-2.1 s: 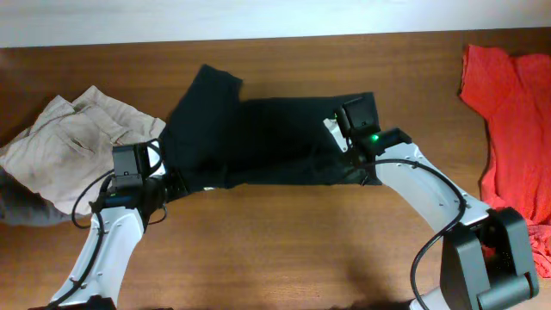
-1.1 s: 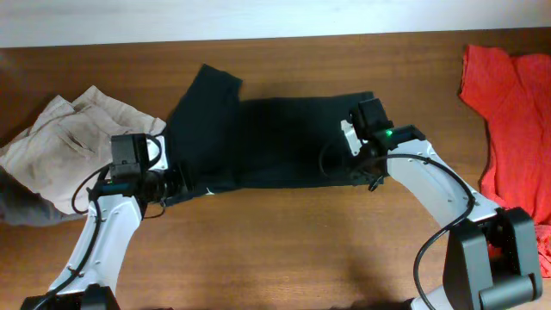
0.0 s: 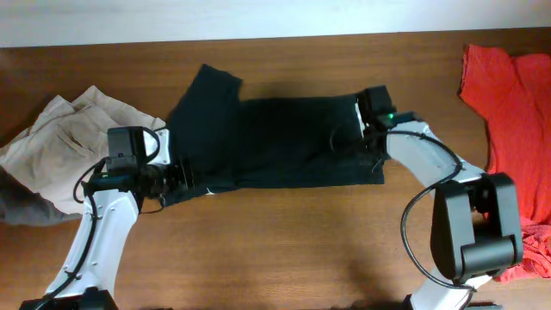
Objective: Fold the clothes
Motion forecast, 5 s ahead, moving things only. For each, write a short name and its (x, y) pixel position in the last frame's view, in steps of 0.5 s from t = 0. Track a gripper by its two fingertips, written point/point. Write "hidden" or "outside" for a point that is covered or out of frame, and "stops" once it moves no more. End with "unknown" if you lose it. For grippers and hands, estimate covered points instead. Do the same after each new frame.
robot's left gripper: (181, 176)/(203, 171) (213, 192)/(224, 195) (217, 190)/(217, 190) (196, 163)/(196, 163) (202, 155)/(205, 156) (221, 169)/(221, 170) (196, 158)/(196, 158) (219, 162)/(224, 168) (227, 162)/(234, 173) (225, 159)/(225, 159) (216, 148)/(230, 166)
robot's right gripper: (374, 152)/(375, 152) (355, 148)/(355, 148) (345, 149)/(345, 149) (344, 149)/(344, 149) (345, 152)/(345, 152) (345, 153)/(345, 153) (346, 155)/(346, 155) (346, 155)/(346, 155) (346, 156)/(346, 156) stops

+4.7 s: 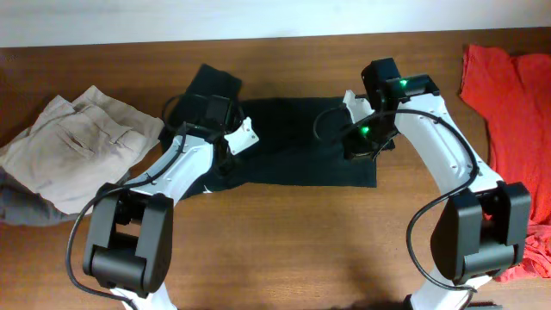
dark green T-shirt: (260, 138) (260, 138) (261, 139) (265, 141) (271, 145) stops
robot's left gripper: (221, 153)/(227, 161) (215, 148)/(229, 166) (215, 150)/(229, 168) (210, 144)/(234, 173) (212, 155)/(212, 155) (199, 159)/(213, 168) (201, 172)/(201, 172) (167, 159)/(176, 162) (198, 184)/(202, 184) (173, 191)/(175, 191) (155, 190)/(164, 189)
robot's right gripper: (346, 157)/(347, 157) (350, 168)/(350, 168) (353, 179)/(353, 179) (362, 185)/(362, 185) (370, 190)/(370, 190) stops

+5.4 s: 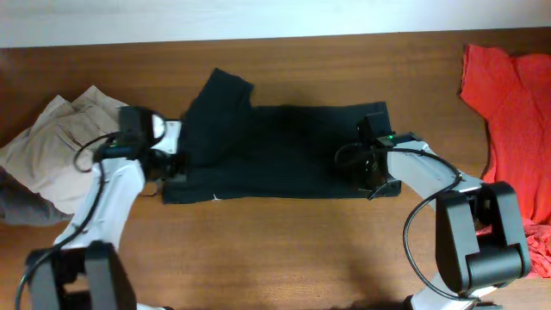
robot's left gripper: (182, 168)/(191, 168) (210, 174)/(213, 175) (209, 173)/(212, 174) (198, 176)/(210, 179) (178, 100)/(203, 106) (199, 135)/(215, 138) (201, 109)/(222, 113) (193, 55)/(216, 61) (201, 78)/(223, 83) (204, 82)/(225, 87) (205, 82)/(227, 88)
robot's right gripper: (372, 190)/(372, 190) (376, 197)/(376, 197) (399, 198)/(400, 198) (394, 160)/(406, 164) (390, 145)/(411, 148) (394, 147)/(398, 147) (385, 146)/(395, 148) (383, 88)/(399, 93) (373, 85)/(394, 92) (370, 102)/(388, 104) (374, 105)/(388, 105)

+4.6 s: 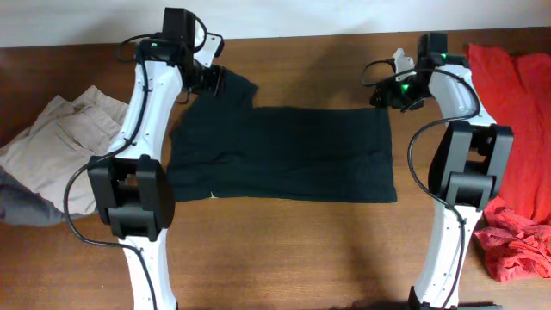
robot's right gripper: (372, 102)/(389, 103) (374, 106)/(385, 106) (377, 108)/(380, 108) (378, 114)/(379, 114) (369, 131)/(369, 131) (365, 147)/(365, 147) (369, 150)/(376, 150) (356, 143)/(366, 143) (316, 136)/(327, 133) (313, 122)/(325, 116) (312, 125)/(323, 119)

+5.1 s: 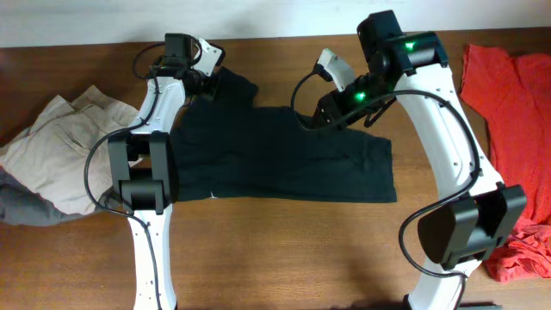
dark green T-shirt: (269, 151) (269, 150) (271, 153) (276, 158) stops
robot's left gripper: (213, 79)/(226, 85) (222, 80)/(222, 80) (215, 104)/(215, 104) (212, 131)/(212, 131) (217, 131)/(217, 131) (222, 133)/(222, 133) (219, 148)/(225, 148) (203, 130)/(209, 130) (192, 106)/(212, 109) (216, 131)/(234, 135) (225, 140)/(231, 142)
robot's right gripper: (313, 125)/(323, 119) (315, 124)/(326, 117) (316, 122)/(327, 115) (316, 122)/(327, 115) (317, 122)/(328, 115) (322, 119)/(333, 113) (322, 119)/(333, 113) (323, 119)/(335, 112) stops

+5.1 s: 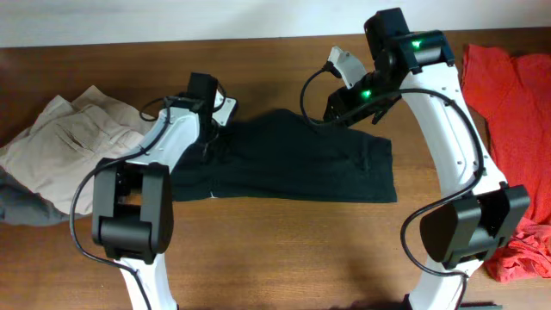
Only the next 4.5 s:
robot's left gripper: (225, 143)/(230, 144) (219, 143)/(221, 143) (212, 171)/(213, 171) (223, 155)/(226, 156) (218, 127)/(231, 131) (224, 136)/(229, 137) (228, 129)/(231, 130) (245, 157)/(253, 160) (210, 158)/(218, 158) (148, 118)/(166, 116)
robot's right gripper: (326, 120)/(338, 114) (326, 120)/(338, 114) (326, 120)/(338, 114) (326, 120)/(338, 113) (326, 120)/(338, 113) (326, 119)/(338, 113) (326, 119)/(338, 113) (326, 119)/(338, 113) (329, 118)/(342, 112) (335, 116)/(351, 109)

